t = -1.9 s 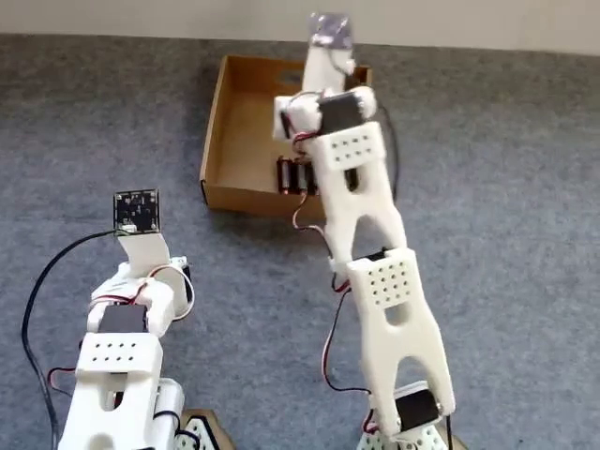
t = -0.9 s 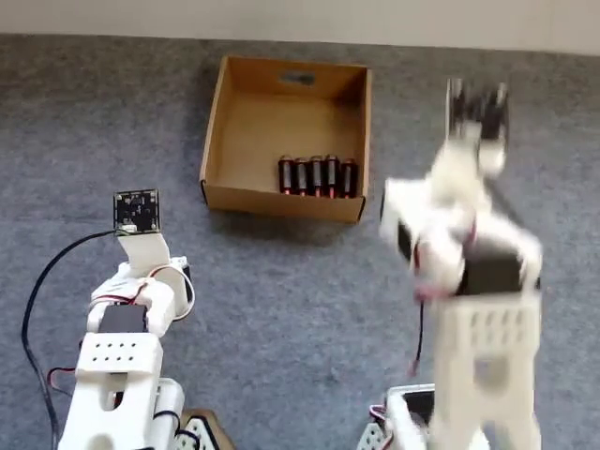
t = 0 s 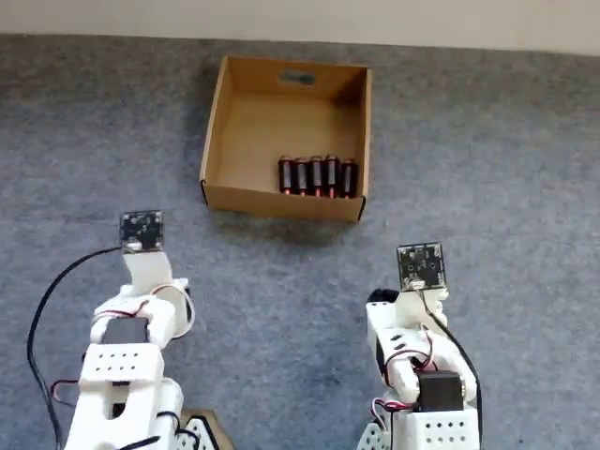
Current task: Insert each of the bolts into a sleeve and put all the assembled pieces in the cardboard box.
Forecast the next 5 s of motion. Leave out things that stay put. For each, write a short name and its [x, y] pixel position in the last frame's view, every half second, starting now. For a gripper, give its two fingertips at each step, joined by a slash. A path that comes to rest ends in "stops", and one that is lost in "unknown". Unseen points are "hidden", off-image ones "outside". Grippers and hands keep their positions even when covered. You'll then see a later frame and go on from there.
left gripper: [151, 292]/[162, 292] [137, 311]/[148, 310] [146, 317]/[158, 316] [152, 320]/[163, 320] stops

